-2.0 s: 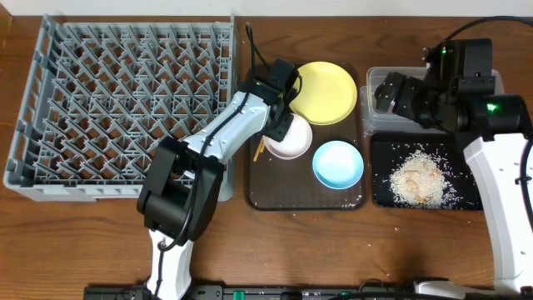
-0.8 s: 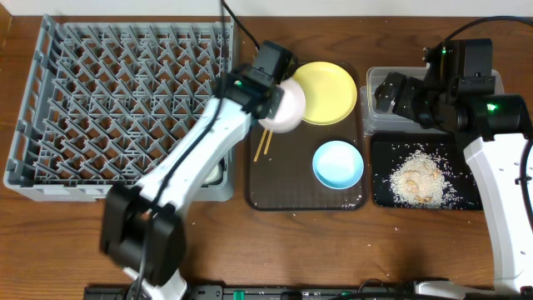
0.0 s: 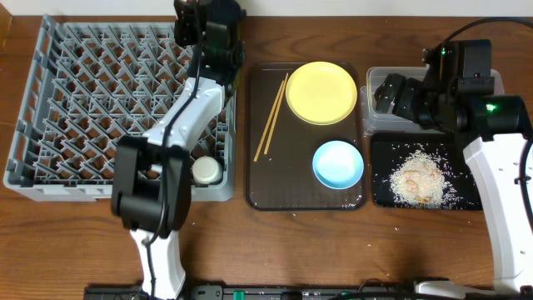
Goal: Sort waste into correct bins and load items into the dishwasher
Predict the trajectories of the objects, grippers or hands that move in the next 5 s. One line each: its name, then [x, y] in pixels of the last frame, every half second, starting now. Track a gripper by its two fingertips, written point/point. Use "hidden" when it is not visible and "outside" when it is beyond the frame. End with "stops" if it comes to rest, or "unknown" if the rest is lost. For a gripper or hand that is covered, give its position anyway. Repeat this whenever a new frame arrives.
pale pink bowl: hidden [190, 16] [184, 15] [196, 21] [207, 32] [209, 45] stops
light blue bowl: [338, 165] [338, 165] [338, 165] [338, 165] [338, 165] [338, 165] [338, 165] [338, 165] [338, 165] [338, 153] [298, 118]
robot's left gripper: [175, 4]/[176, 3] [170, 18]/[171, 18] [168, 22]/[169, 22] [179, 33]/[182, 34] [191, 41]/[204, 45] [190, 49]/[210, 54] [216, 58]/[246, 63] [276, 131]/[303, 130] [302, 154]/[324, 153] [317, 158]/[318, 157] [272, 114]/[273, 114]

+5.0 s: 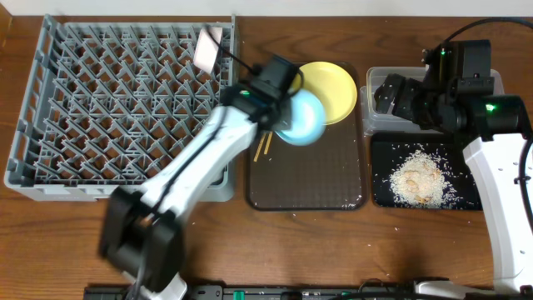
light blue bowl: [298, 118] [208, 77] [184, 75] [186, 80] [200, 91] [208, 104] stops
robot's left gripper: [272, 114]/[273, 114] [194, 73]/[196, 73] [168, 75]/[169, 75] [172, 82]/[173, 82] [185, 90]/[193, 93] [198, 103]/[218, 110] [239, 78]/[273, 75] [275, 104]/[301, 93] [286, 110]/[307, 99] [292, 110]/[306, 103] [294, 109]/[295, 109]

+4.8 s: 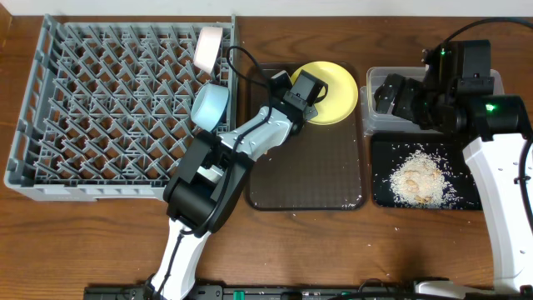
yellow plate: [322, 93] [316, 94] [311, 95] [311, 95] [311, 95] [317, 96] [324, 97] [319, 97] [323, 72] [234, 45] [193, 41]
robot's left gripper: [294, 110]/[299, 107] [286, 106]/[287, 105] [279, 83]/[281, 83] [272, 94]/[287, 86] [285, 118]/[299, 108] [287, 119]/[300, 109] [294, 114]/[295, 113] [289, 106]/[290, 105] [281, 76]/[283, 76] [182, 36]/[184, 36] [115, 27]/[117, 27]

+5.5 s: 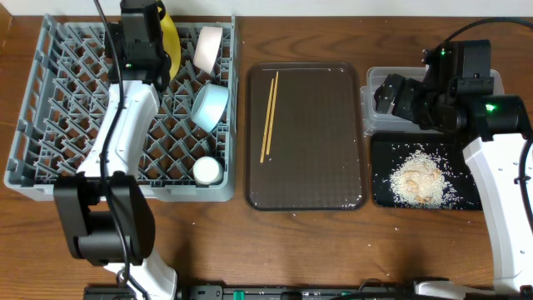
yellow plate: [164, 43] [171, 52] [174, 57] [170, 56] stops
wooden chopstick: [272, 113] [272, 113] [272, 113] [272, 113] [272, 113] [272, 113] [273, 114] [284, 118] [280, 120] [220, 110] [170, 108]
robot's left gripper: [119, 28]/[121, 28] [125, 37]/[134, 38] [122, 32]/[153, 35] [179, 43]/[212, 45] [266, 92]/[293, 97] [270, 110]/[294, 115] [270, 116]/[294, 121] [281, 126]/[293, 128] [290, 130]/[292, 130] [219, 95]/[221, 95] [166, 119]/[168, 120]

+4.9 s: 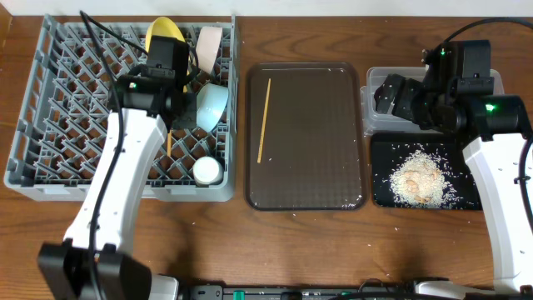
wooden chopstick: [172, 102] [178, 131] [181, 136] stops
wooden chopstick: [264, 121] [264, 121] [264, 121] [264, 121] [264, 121] [264, 121] [264, 121] [267, 122] [250, 116] [187, 87] [172, 113]
robot's left gripper: [169, 114]/[171, 114] [162, 130]/[173, 131] [178, 104]/[197, 105] [262, 103]/[280, 106] [265, 119]/[281, 122] [259, 122]/[275, 124] [259, 131]/[272, 132] [266, 133]/[268, 133] [259, 129]/[261, 129] [175, 105]/[177, 105] [158, 121]/[174, 124]

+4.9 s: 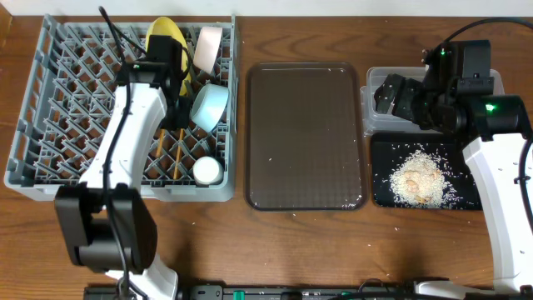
wooden chopstick: [169, 110] [183, 127] stops
robot's left gripper: [161, 120]/[170, 122] [150, 126]/[172, 127] [126, 146]/[171, 142] [162, 163]/[200, 162] [152, 168]/[191, 163] [125, 172]/[168, 165] [123, 170]/[165, 163] [130, 173]/[169, 166] stops

